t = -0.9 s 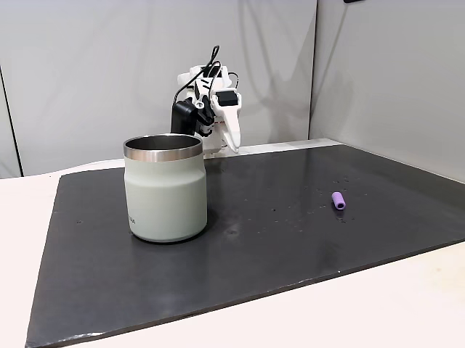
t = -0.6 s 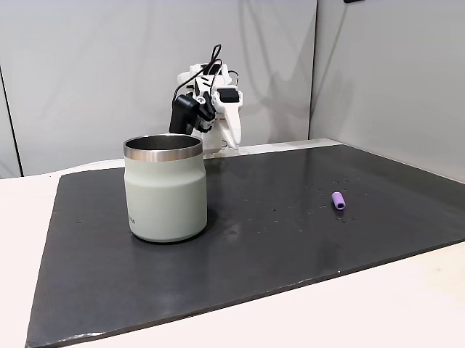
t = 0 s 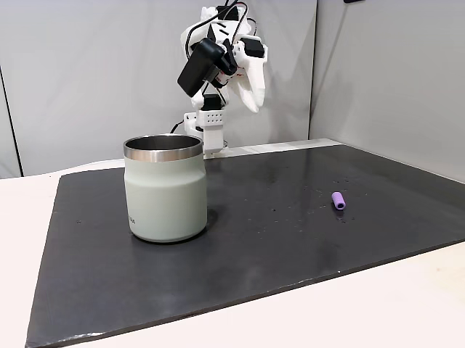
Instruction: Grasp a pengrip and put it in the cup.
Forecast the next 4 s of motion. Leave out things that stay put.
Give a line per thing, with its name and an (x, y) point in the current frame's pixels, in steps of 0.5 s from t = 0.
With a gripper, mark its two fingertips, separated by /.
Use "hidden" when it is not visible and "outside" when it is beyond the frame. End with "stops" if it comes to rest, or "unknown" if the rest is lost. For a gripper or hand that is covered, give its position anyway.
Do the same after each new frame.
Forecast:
purple pen grip: (339, 201) (339, 201) (339, 201) (339, 201) (339, 201) (339, 201) (332, 200) (319, 148) (224, 95)
white robot gripper: (256, 112)/(260, 106) (272, 125)/(278, 121) (293, 148)/(313, 144) (303, 169)/(328, 165) (313, 189)/(342, 186) (322, 205)/(352, 203) (324, 206)/(338, 204) (312, 155)/(325, 151) (214, 101)/(220, 95)

